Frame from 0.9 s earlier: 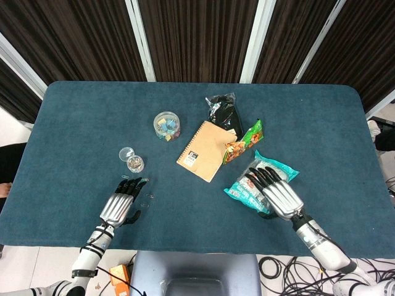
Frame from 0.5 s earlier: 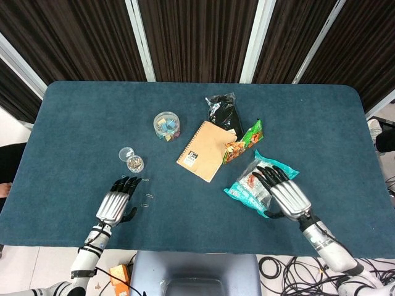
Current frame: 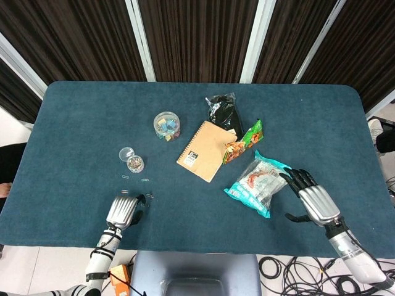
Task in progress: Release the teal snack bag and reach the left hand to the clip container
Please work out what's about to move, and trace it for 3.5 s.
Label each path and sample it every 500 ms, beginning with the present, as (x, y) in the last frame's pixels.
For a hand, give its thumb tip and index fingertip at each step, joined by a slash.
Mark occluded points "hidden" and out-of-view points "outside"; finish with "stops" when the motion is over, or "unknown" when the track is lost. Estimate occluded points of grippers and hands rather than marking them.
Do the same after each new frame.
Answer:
left robot hand: (141, 211)/(144, 202) (143, 208)/(145, 203) (144, 208)/(145, 204) (141, 203)/(141, 200) (134, 181)/(134, 177) (132, 165)/(131, 162) (136, 166)/(136, 161) (134, 168)/(136, 153)
right robot hand: (286, 215)/(280, 174) (285, 216)/(278, 176) (287, 216)/(281, 175) (288, 215)/(283, 174) (291, 213)/(287, 172) (294, 211)/(291, 171) (294, 211)/(291, 170) (298, 213)/(296, 172)

